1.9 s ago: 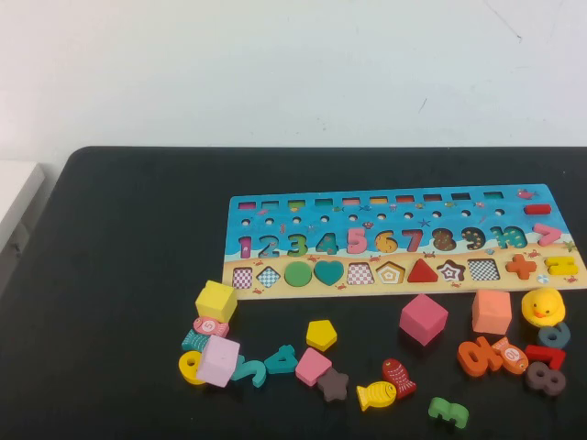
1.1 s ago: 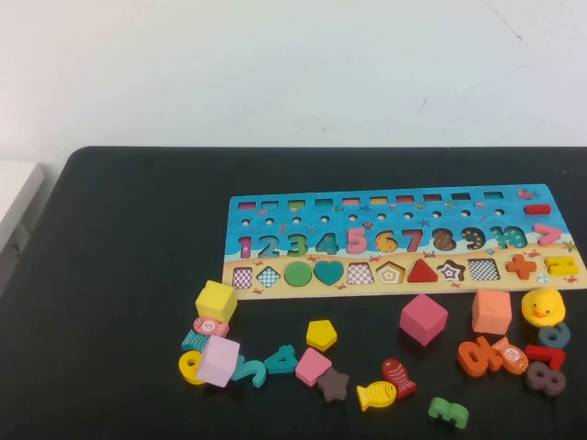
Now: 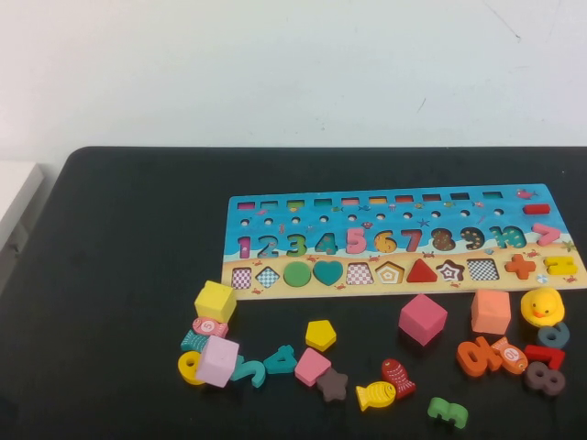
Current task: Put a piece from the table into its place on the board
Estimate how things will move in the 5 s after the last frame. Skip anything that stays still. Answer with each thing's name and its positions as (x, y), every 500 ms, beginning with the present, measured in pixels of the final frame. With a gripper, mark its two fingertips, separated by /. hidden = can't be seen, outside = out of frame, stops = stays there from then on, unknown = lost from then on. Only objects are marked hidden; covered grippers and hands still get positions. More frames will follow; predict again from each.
yellow pentagon piece: (321, 335) (321, 335) (321, 335) (321, 335) (321, 335) (332, 314) (342, 293) (353, 272) (377, 271) (392, 271) (393, 272)
robot's left gripper: (16, 403)/(16, 403) (91, 358)/(91, 358) (191, 336)/(191, 336) (268, 305)/(269, 305) (287, 305)/(317, 330) (313, 322)/(344, 346) (313, 326)/(333, 342) (348, 258)/(365, 278) (378, 261)/(394, 281) (385, 259)/(400, 278) (389, 253)/(404, 272)

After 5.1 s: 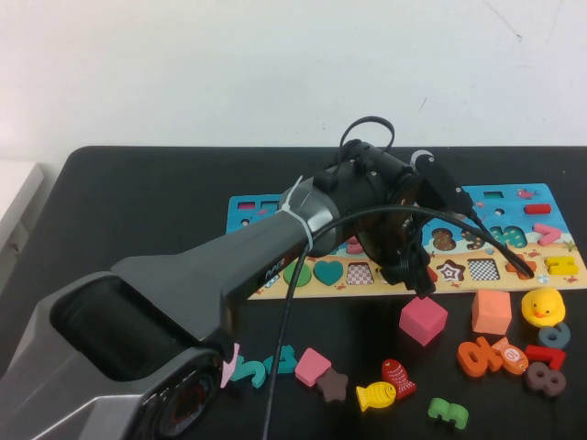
robot's left gripper: (389, 253)/(403, 272) (385, 252)/(404, 276) (382, 250)/(398, 274) (394, 255)/(399, 263) (386, 221)/(386, 221) (387, 250)/(387, 250) (393, 248)/(393, 248) (375, 218)/(375, 218) (265, 261)/(265, 261) (117, 290)/(117, 290) (14, 393)/(14, 393)

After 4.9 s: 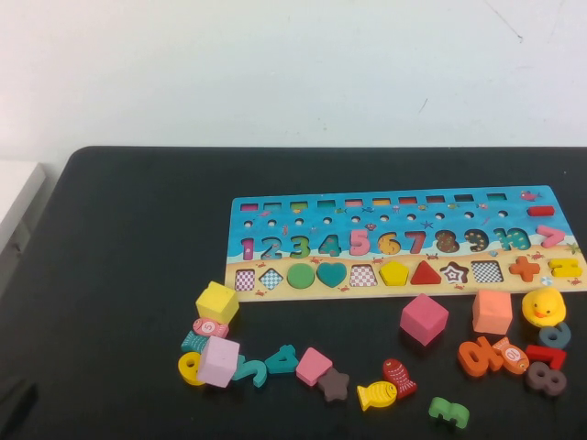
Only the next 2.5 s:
robot's left gripper: (34, 384)/(34, 384) outside outside outside stops

